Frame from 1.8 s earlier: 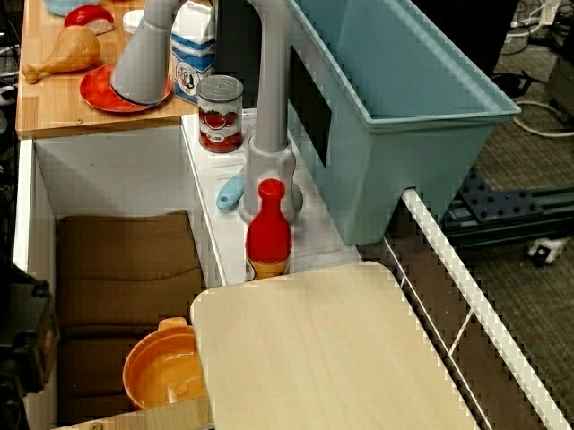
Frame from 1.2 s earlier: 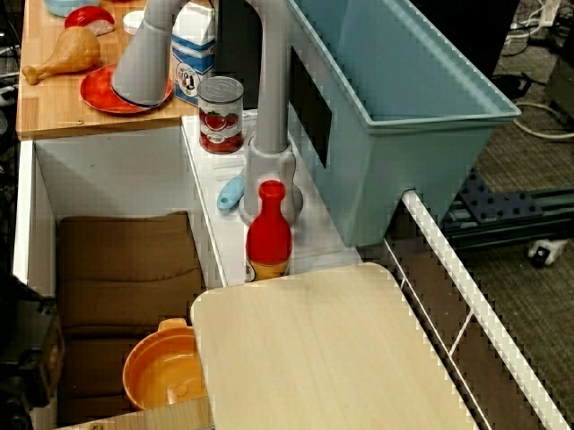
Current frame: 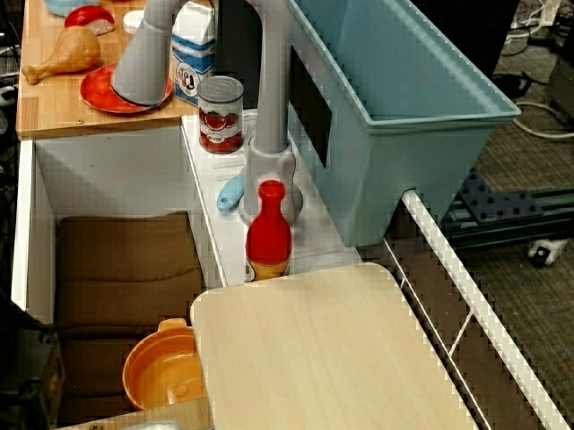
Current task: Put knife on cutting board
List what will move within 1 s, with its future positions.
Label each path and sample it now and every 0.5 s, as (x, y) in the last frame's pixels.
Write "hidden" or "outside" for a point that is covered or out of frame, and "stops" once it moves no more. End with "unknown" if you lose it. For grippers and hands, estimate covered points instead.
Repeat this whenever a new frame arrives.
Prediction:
grey-bladed toy knife: (151, 427) (94, 420) (191, 418)

